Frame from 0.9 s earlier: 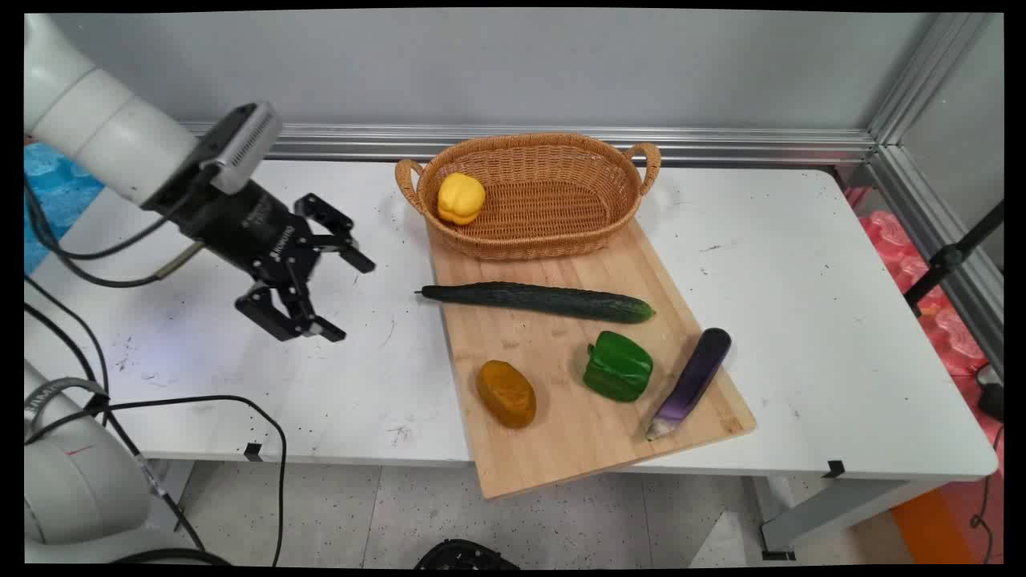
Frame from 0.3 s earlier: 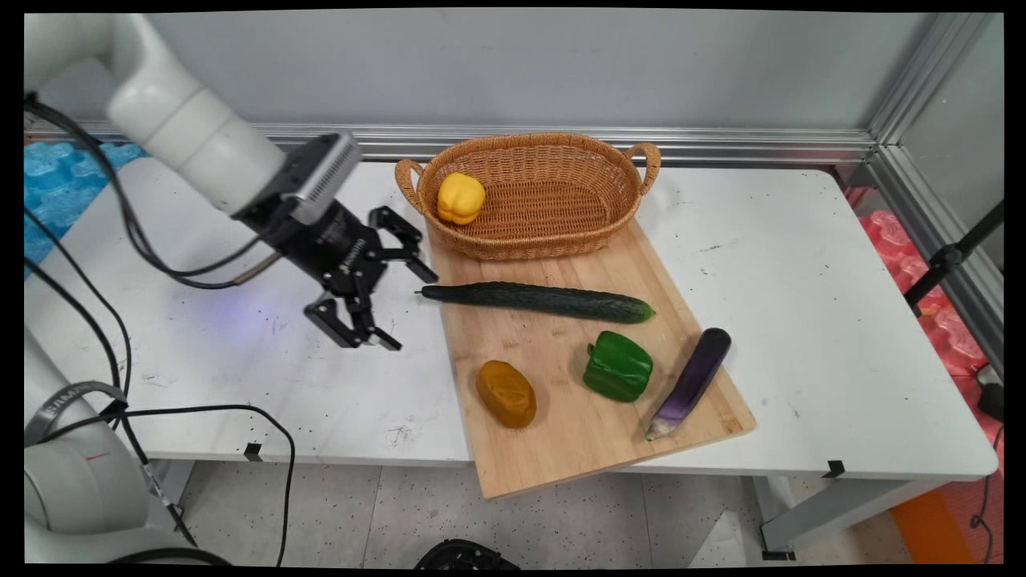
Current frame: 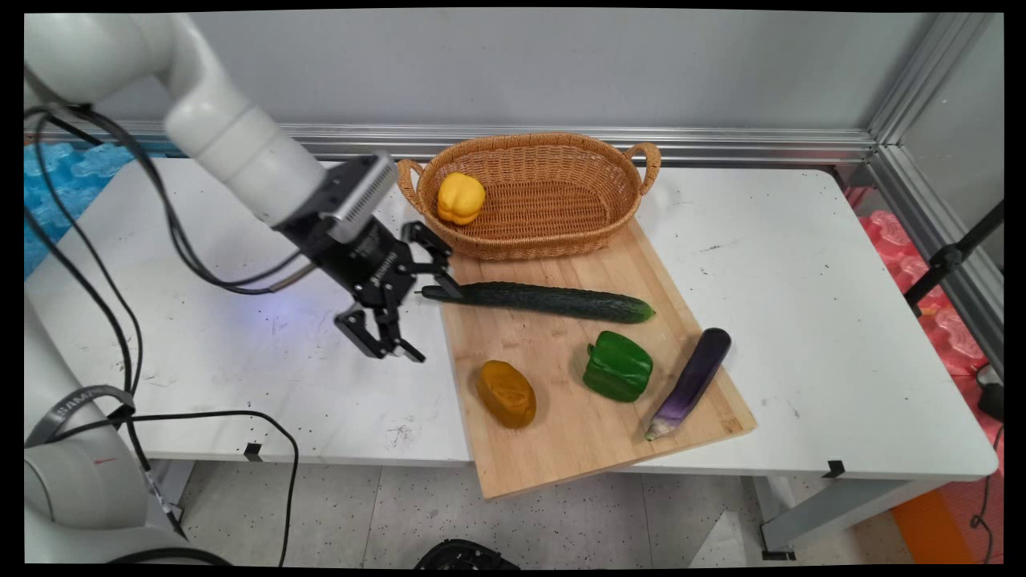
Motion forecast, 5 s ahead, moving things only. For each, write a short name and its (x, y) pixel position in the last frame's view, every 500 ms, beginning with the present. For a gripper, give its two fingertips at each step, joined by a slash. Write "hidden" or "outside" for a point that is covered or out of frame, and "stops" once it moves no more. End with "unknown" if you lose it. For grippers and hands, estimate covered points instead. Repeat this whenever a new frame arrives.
brown potato: (507, 393) (507, 393) (507, 393) (512, 389) (507, 377) (496, 310) (485, 244) (481, 177) (493, 133) (515, 135) (532, 156)
black gripper: (422, 359)/(460, 295) (453, 383)/(493, 323) (478, 404)/(521, 348) (496, 404)/(518, 362) (494, 393)/(511, 351) (486, 328)/(496, 288) (479, 264)/(480, 226) (478, 196)/(471, 163) (490, 150)/(482, 124) (515, 150)/(505, 126) (532, 171)/(523, 147)

